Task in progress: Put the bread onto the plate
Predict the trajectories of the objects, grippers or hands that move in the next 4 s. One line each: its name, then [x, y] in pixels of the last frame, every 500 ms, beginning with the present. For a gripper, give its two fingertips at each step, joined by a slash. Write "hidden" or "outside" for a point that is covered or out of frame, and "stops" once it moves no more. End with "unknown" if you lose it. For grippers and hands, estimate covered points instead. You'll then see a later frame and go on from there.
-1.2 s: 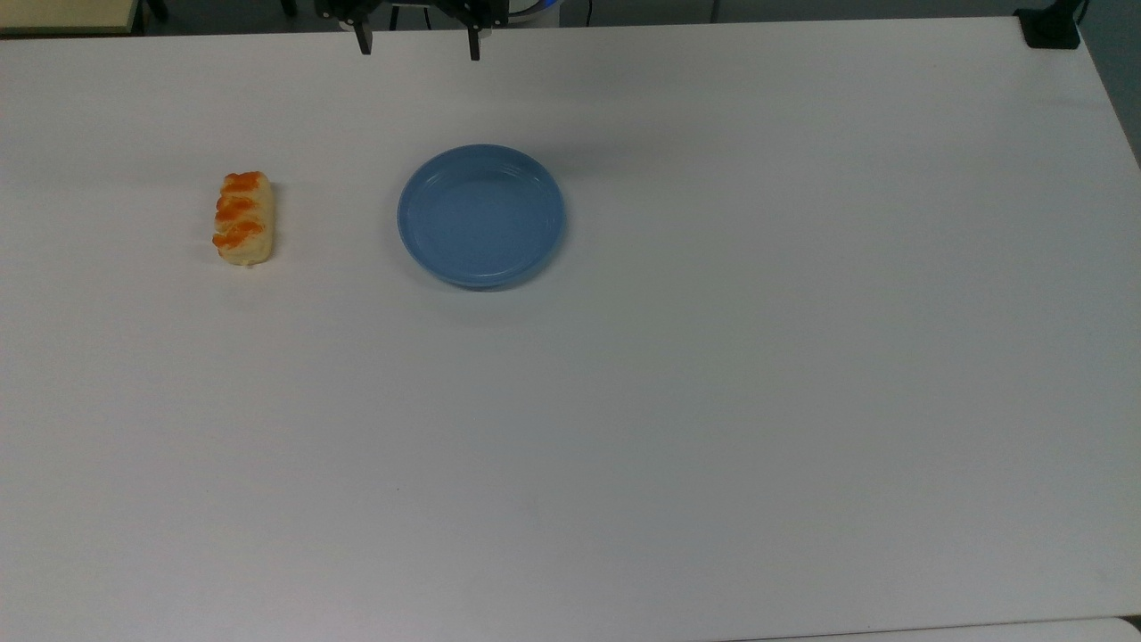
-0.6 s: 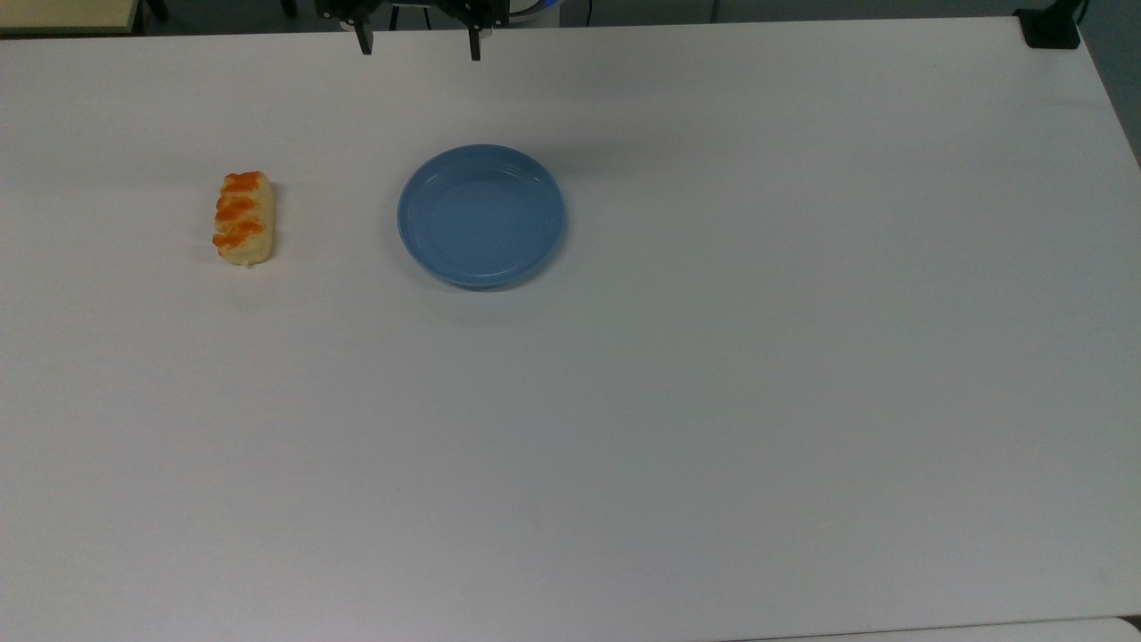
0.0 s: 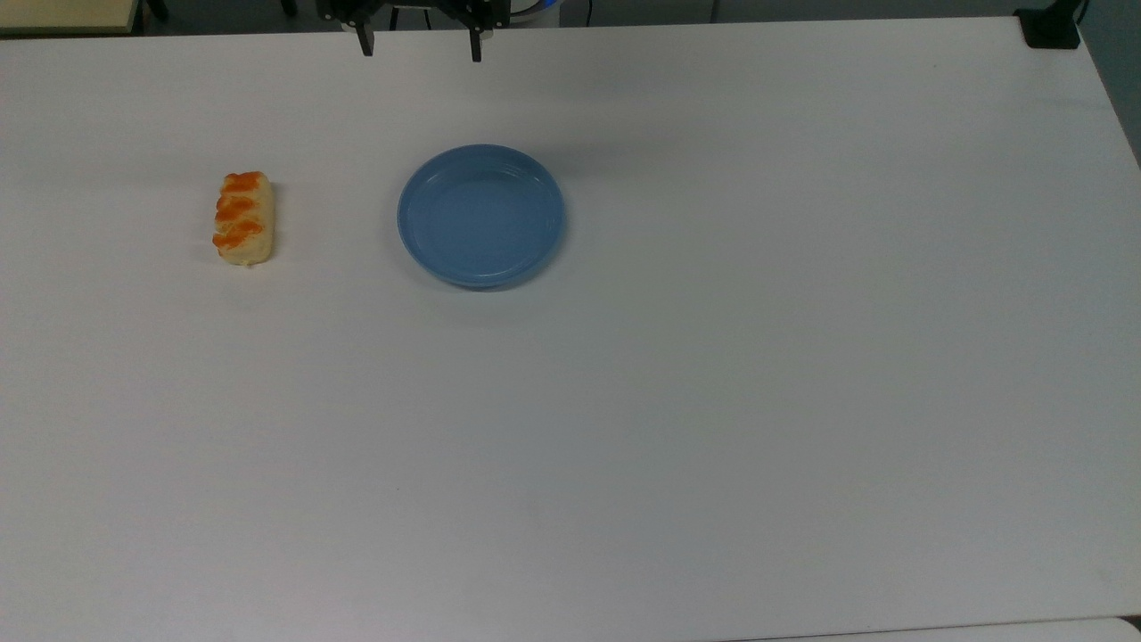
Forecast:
toasted bread roll: [244, 219] [244, 219] [244, 219] [243, 219] [256, 222] [350, 211] [463, 201] [494, 213] [488, 223]
gripper: [373, 46]/[472, 50] [339, 71]/[435, 79] [177, 124]/[265, 130] [192, 200]/[271, 204] [219, 228]/[257, 231] [339, 206]/[361, 205] [469, 201]/[492, 200] [468, 213]/[523, 212] [456, 195]/[536, 200]

